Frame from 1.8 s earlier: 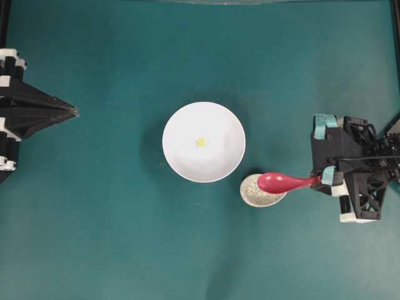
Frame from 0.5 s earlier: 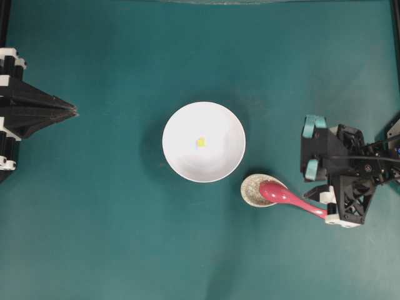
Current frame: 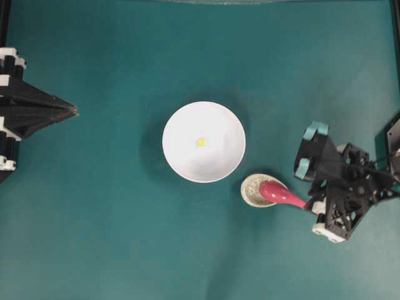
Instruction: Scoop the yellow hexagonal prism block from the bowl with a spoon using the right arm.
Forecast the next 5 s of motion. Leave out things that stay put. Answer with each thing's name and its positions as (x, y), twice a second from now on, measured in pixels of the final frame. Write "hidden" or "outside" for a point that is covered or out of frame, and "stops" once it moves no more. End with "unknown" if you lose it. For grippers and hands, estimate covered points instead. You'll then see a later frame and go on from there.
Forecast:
red spoon: (290, 199) (290, 199) (289, 199) (289, 198) (289, 197) (289, 196) (289, 189) (289, 180) (290, 176) stops
robot's right gripper: (315, 200) (307, 208) (308, 206) (307, 202) (306, 200) (303, 201) (309, 195) (306, 181) (309, 174) (309, 171) (308, 170)

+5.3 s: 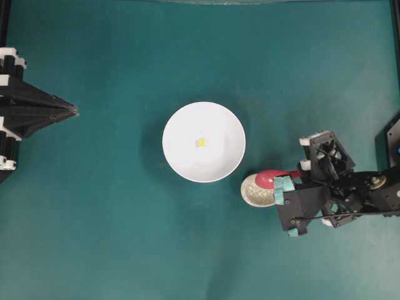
red spoon: (288, 176) (287, 178) (287, 181) (286, 183) (289, 185) (290, 186) (290, 186) (290, 186) (290, 186) (285, 181) (292, 174)
robot's right gripper: (306, 171) (301, 170) (299, 175) (301, 176) (301, 177) (312, 188) (307, 180) (303, 180) (299, 175) (296, 174) (299, 168)

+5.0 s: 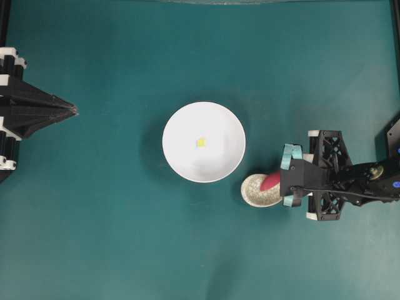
red spoon: (292, 174) (289, 178) (288, 190) (291, 195) (289, 192) (286, 193) (285, 193) (284, 192) stops
robot's right gripper: (299, 168) (299, 168) (299, 186) (305, 193) (300, 189) (297, 191) (294, 192) (294, 191) (294, 191) (294, 191) (295, 185)

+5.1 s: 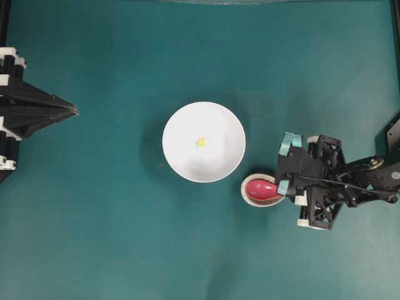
robot's right gripper: (293, 183) (284, 185) (284, 183) (279, 169) (274, 160) (277, 157) (281, 147) (286, 152) (314, 188) (323, 187) (314, 185)

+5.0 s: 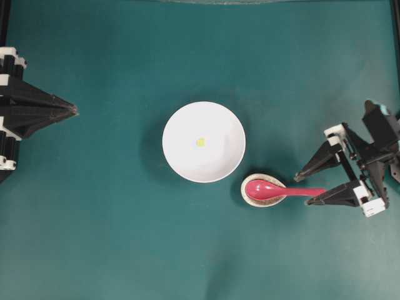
robot's right gripper: (314, 185) (307, 186) (302, 183) (301, 190) (303, 190) (303, 189) (304, 188) (304, 188) stops

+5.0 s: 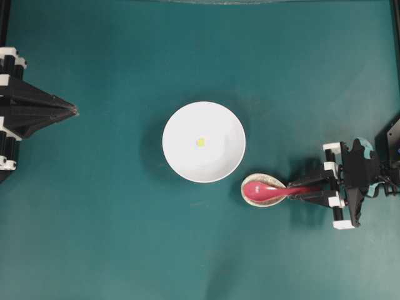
red spoon: (279, 191) (276, 175) (266, 151) (260, 143) (250, 138) (241, 140) (233, 141) (234, 140) (233, 140) (224, 136) (219, 136)
yellow hexagonal block: (201, 142) (201, 142) (201, 142) (202, 142) (202, 142) (202, 142) (202, 142) (202, 142) (200, 141) (190, 139) (189, 138)
robot's right gripper: (301, 188) (300, 175) (290, 151) (283, 142) (276, 133) (259, 134) (244, 135) (244, 135) (244, 134) (233, 130) (225, 127)

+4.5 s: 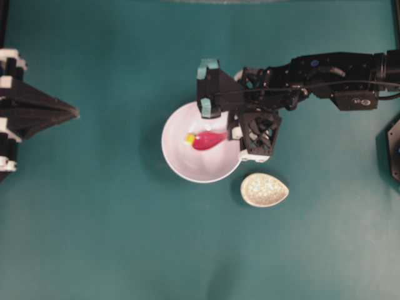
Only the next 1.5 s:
red spoon: (223, 136) (219, 136) (215, 136) (211, 136)
robot's right gripper: (233, 130) (225, 127) (224, 128) (226, 131)

